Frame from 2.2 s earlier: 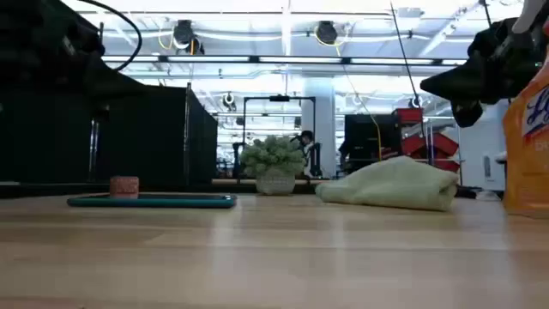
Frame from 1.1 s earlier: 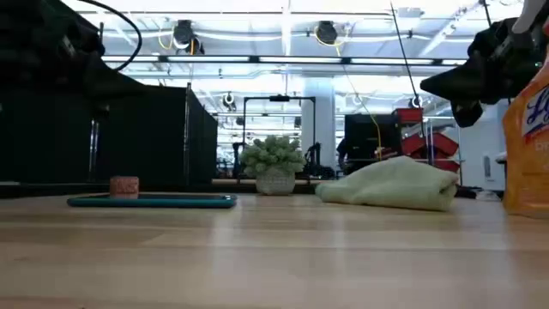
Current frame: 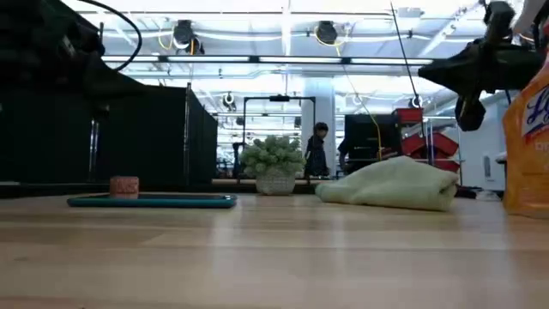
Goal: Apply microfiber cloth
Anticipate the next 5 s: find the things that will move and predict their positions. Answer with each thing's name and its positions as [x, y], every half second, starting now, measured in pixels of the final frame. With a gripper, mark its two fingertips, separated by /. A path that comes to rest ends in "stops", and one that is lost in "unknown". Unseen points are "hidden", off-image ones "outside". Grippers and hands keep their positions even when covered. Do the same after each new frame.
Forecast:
teal tablet: [152, 200] [152, 200] [152, 200] [152, 200] [152, 200] [152, 200] [152, 200] [156, 197] [169, 187] [193, 161] [253, 93]
left gripper: [146, 88]/[142, 90] [146, 88]/[142, 90] [144, 99]/[140, 102] [142, 101]/[139, 105] [132, 114]/[128, 117] [103, 144]/[98, 147] [82, 170]/[77, 172] [94, 184]/[89, 186] [129, 189]/[124, 191] [150, 159]/[145, 162] [191, 45]/[185, 48]
right gripper: [418, 71]/[420, 75] [430, 0]/[432, 3] [350, 25]/[353, 27] [313, 31]/[315, 34] [281, 69]/[288, 76] [238, 124]/[260, 148] [224, 163]/[245, 186] [210, 176]/[234, 202] [201, 170]/[221, 194] [211, 149]/[221, 165] [271, 88]/[276, 89]

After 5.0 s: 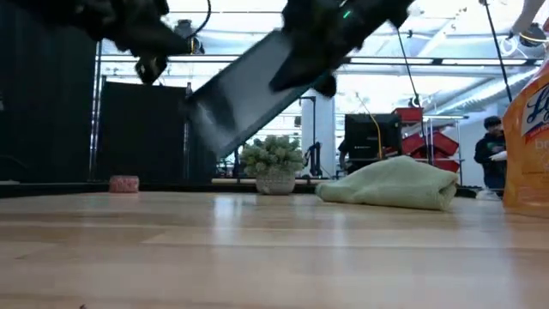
teal tablet: [253, 93] [296, 50] [318, 37] [330, 47] [333, 41] [347, 46] [362, 47] [363, 46] [363, 43] [361, 53] [354, 61]
orange Lysol spray bottle: [546, 120] [546, 120] [546, 120] [546, 120] [546, 120] [546, 120] [546, 115] [545, 113] [542, 110] [538, 109] [535, 110]
left gripper: [191, 45]/[185, 48] [250, 52]/[240, 47] [311, 41]/[307, 65] [342, 57]/[336, 59] [342, 53]/[337, 55] [357, 58]/[351, 61] [372, 62]/[366, 65] [374, 60]/[368, 63] [376, 56]/[370, 59] [378, 64]/[372, 67] [377, 63]/[370, 66]
right gripper: [271, 88]/[276, 89] [318, 47]/[323, 51] [338, 31]/[344, 36] [372, 34]/[379, 40] [465, 9]/[473, 25] [469, 9]/[482, 30] [498, 19]/[518, 37] [511, 17]/[532, 34] [518, 18]/[540, 33] [524, 29]/[545, 42] [526, 34]/[547, 47]

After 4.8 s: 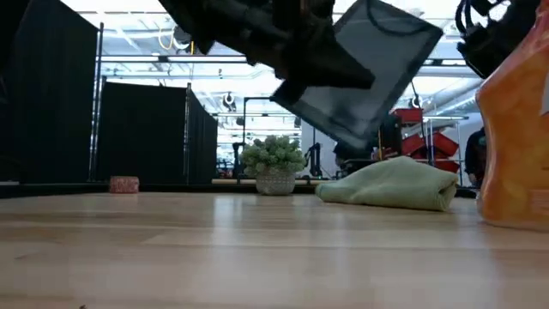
teal tablet: [358, 70] [347, 46] [428, 70] [476, 98] [396, 86] [336, 79] [291, 62] [209, 14] [220, 18] [255, 36] [284, 49]
orange Lysol spray bottle: [536, 110] [534, 110] [527, 109] [508, 106] [493, 106] [441, 105] [392, 103] stops
left gripper: [374, 82]/[368, 84] [381, 34]/[374, 39] [465, 54]/[455, 60] [510, 91]/[499, 97] [428, 117]/[419, 121] [365, 130]/[359, 132] [353, 130]/[348, 133] outside outside outside [299, 59]/[295, 62]
right gripper: [525, 34]/[546, 47] [527, 34]/[547, 47] outside outside outside outside [459, 85]/[466, 118] [453, 39]/[447, 76] [431, 22]/[429, 55] [406, 12]/[412, 40] [383, 4]/[396, 25]

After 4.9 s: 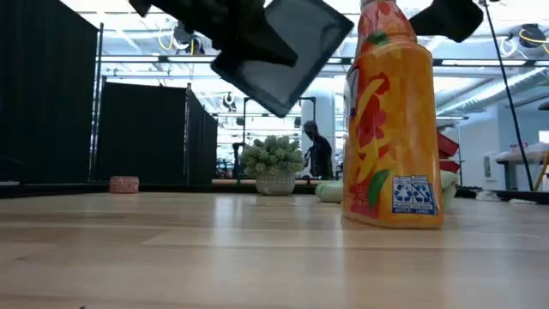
teal tablet: [282, 50] [292, 48] [312, 49] [338, 52] [342, 52] [341, 52] [341, 49] [333, 38] [299, 24] [277, 18] [271, 16]
orange Lysol spray bottle: [392, 103] [392, 103] [389, 103] [389, 97] [387, 97] [387, 101] [400, 79] [441, 71] [402, 94] [423, 91] [434, 94]
left gripper: [297, 60]/[293, 63] [307, 57]/[303, 59] [335, 57]/[330, 60] [364, 63]/[358, 65] [367, 63]/[362, 66] [367, 63]/[362, 65] [367, 61]/[362, 63] [353, 47]/[348, 50] [309, 38]/[304, 42] [286, 34]/[282, 38] [283, 31]/[279, 35]
right gripper: [386, 4]/[399, 27] [372, 1]/[385, 13] [366, 0]/[379, 8] [366, 0]/[379, 2] [365, 0]/[378, 3] [365, 0]/[377, 6] [375, 0]/[388, 1] outside [377, 0]/[390, 7] [388, 0]/[380, 12] [399, 0]/[399, 6]

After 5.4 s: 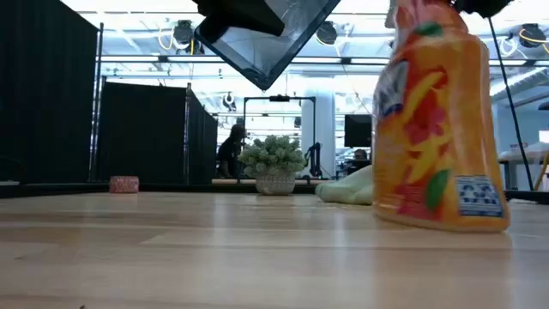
teal tablet: [269, 15] [268, 15] [252, 12] [225, 5] hidden [244, 0] [287, 78] [317, 139] [319, 146] [329, 139] [340, 130]
orange Lysol spray bottle: [437, 100] [444, 106] [384, 112] [280, 118] [234, 121] stops
light green microfiber cloth: [390, 185] [390, 185] [390, 185] [390, 185] [390, 185] [390, 185] [390, 185] [416, 187] [462, 164] [489, 112] [416, 90]
left gripper: [283, 29]/[279, 33] [282, 30]/[278, 33] outside outside outside outside [354, 128]/[347, 131] [359, 135]/[352, 138] [364, 141]/[357, 145] [371, 137]/[364, 141] [371, 127]/[365, 131]
right gripper: [407, 0]/[420, 0] [417, 6]/[433, 18] [377, 39]/[396, 57] [305, 90]/[328, 110] [300, 68]/[315, 95] [359, 61]/[362, 89] [383, 125]/[390, 141] [419, 176]/[427, 177] [480, 155]/[486, 153] [498, 82]/[510, 90] [369, 69]/[382, 79]

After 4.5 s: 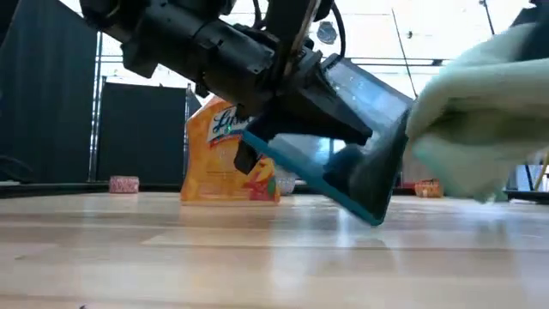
teal tablet: [329, 139] [340, 130] [335, 137] [336, 131] [339, 125] [340, 124] [339, 124] [338, 124] [342, 115] [351, 94] [360, 73]
light green microfiber cloth: [489, 112] [416, 90] [410, 84] [395, 71] [387, 62] [385, 62] [395, 68] [399, 77] [401, 84] [400, 81] [399, 77]
left gripper: [371, 137]/[364, 141] [371, 127]/[365, 131] [369, 129]/[363, 133] [374, 127]/[368, 132] [376, 123]/[370, 127] [375, 121]/[369, 126] [377, 120]/[371, 125] [377, 118]/[371, 123] [380, 106]/[374, 111] [387, 83]/[381, 87] [395, 60]/[389, 64]
right gripper: [498, 82]/[510, 90] [369, 69]/[382, 79] [373, 62]/[386, 72] [355, 45]/[367, 57] [347, 39]/[360, 51] [350, 42]/[363, 53] [368, 51]/[381, 61] [375, 60]/[388, 70] [375, 58]/[388, 69] [372, 40]/[385, 52] [369, 21]/[382, 34]

